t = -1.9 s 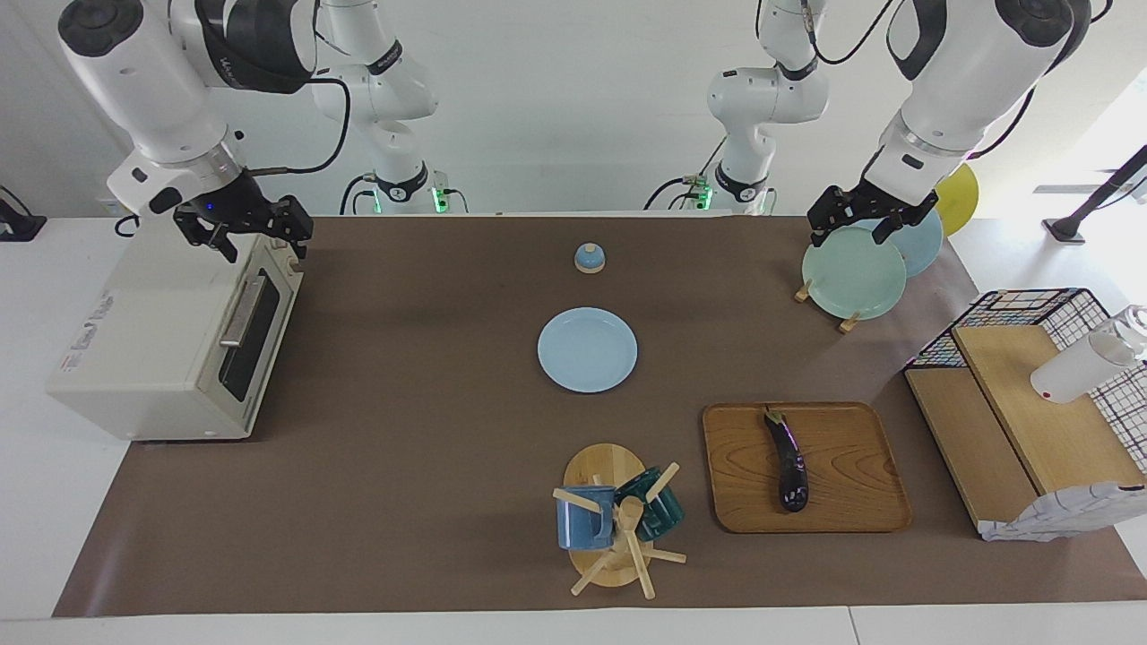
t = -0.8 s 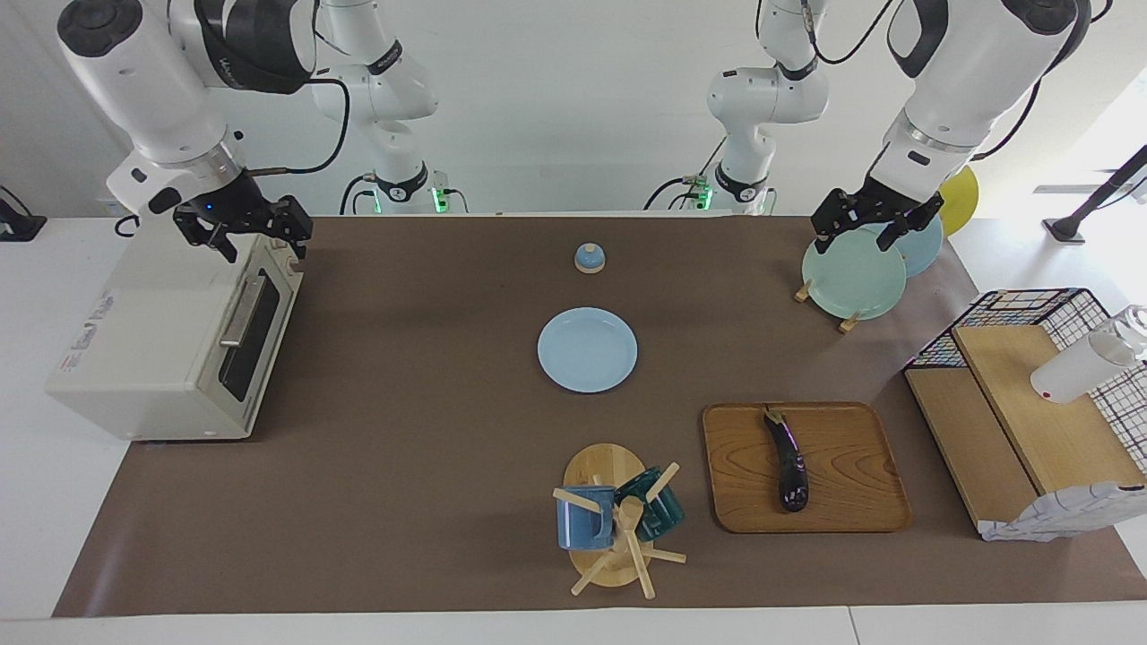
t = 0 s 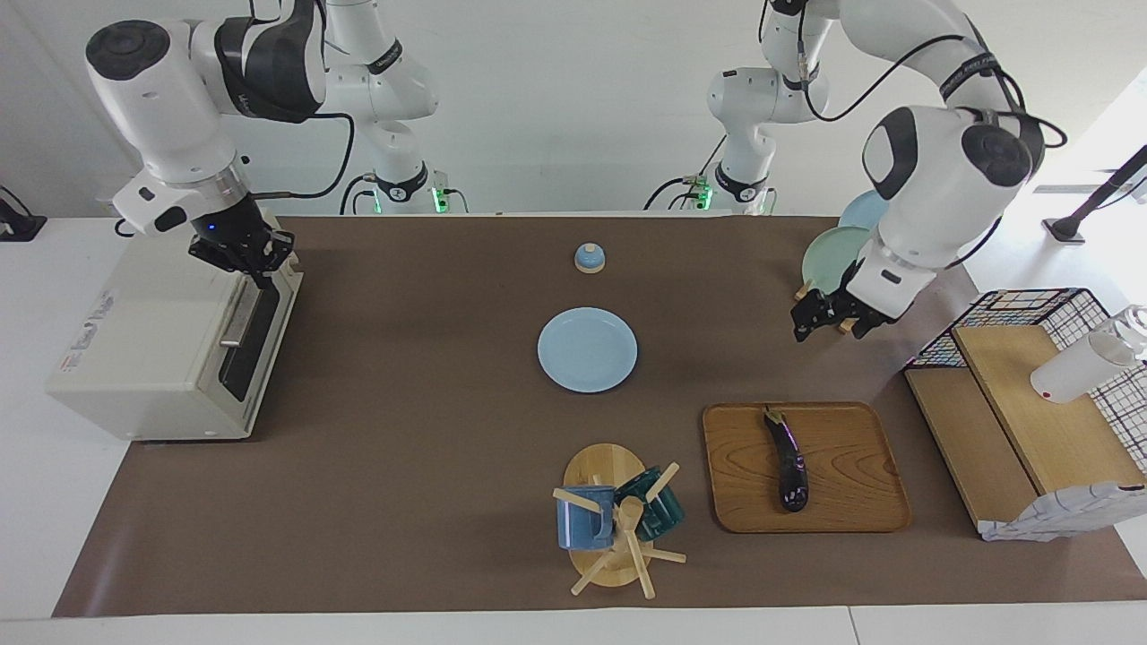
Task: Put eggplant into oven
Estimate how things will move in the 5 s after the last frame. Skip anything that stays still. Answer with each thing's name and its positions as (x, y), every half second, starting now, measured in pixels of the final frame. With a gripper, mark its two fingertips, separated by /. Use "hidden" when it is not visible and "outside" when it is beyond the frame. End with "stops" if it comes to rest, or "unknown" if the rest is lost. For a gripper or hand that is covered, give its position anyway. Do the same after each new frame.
purple eggplant: (789, 462) (789, 462) (789, 462) (789, 462) (789, 457) (792, 424) (716, 358) (623, 337) (593, 341) (588, 349) (588, 349)
oven door with glass window: (255, 337) (255, 337) (255, 337) (261, 339) (281, 342) (301, 354) (310, 360) stops
robot's left gripper: (799, 356)/(852, 352) (771, 446)/(822, 448) (773, 458)/(825, 465) (770, 458)/(821, 465) (779, 462)/(800, 465) (784, 428)/(803, 431) (716, 343)/(735, 344) (604, 339)/(621, 340) (579, 344)/(595, 346) (576, 345)/(607, 348) (656, 336)/(705, 338)
robot's right gripper: (262, 287)/(263, 287) (248, 298)/(249, 298) (245, 304)/(245, 304) (288, 314)/(289, 314) (333, 337)/(334, 337) (353, 354)/(354, 354) (363, 365)/(363, 365) (382, 364)/(383, 364) (390, 364)/(400, 364) (370, 357)/(419, 355) (412, 349)/(465, 343)

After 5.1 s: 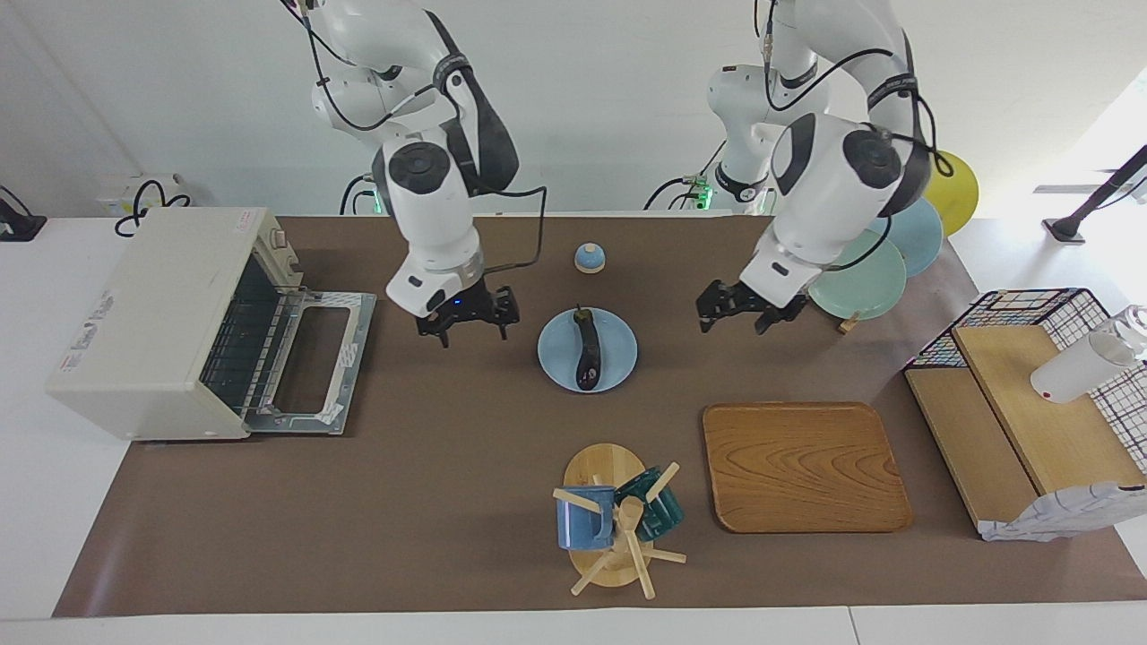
purple eggplant: (588, 349) (588, 349) (588, 349) (589, 349) (559, 351) (437, 350) (294, 336) (239, 325) (241, 327) (257, 325) (272, 321)
light blue plate: (588, 349) (588, 349) (588, 349) (588, 349) (557, 351) (438, 348) (303, 335) (253, 327) stops
robot's left gripper: (703, 331)/(753, 332) (801, 298)/(857, 297) (809, 264)/(866, 263) (808, 265)/(865, 264) (812, 264)/(870, 263) stops
robot's right gripper: (446, 344)/(500, 337) (585, 334)/(635, 332) (625, 346)/(658, 342) (624, 351)/(641, 349) (614, 344)/(616, 344) (487, 348)/(488, 348) (344, 318)/(345, 318) (295, 317)/(296, 317) (296, 322)/(300, 322) (294, 323)/(310, 322) (363, 348)/(363, 348)

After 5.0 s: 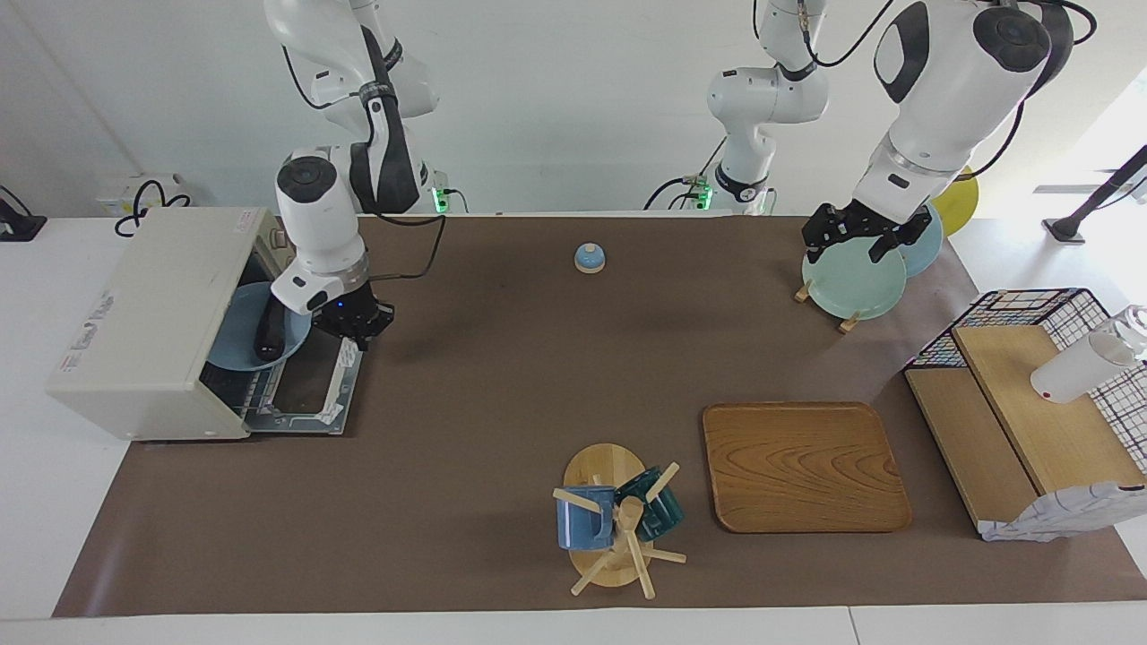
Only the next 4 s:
light blue plate: (258, 328) (258, 328) (258, 328) (246, 324) (220, 326) stops
oven door with glass window: (312, 362) (312, 362) (312, 362) (301, 353) (262, 340) stops
robot's right gripper: (362, 348)/(363, 347) (380, 364)/(381, 364) (366, 361)/(367, 361) (349, 347)/(349, 347) (266, 309)/(267, 309) (259, 275)/(260, 275) (267, 275)/(294, 272) (239, 270)/(304, 265) (235, 270)/(300, 267)

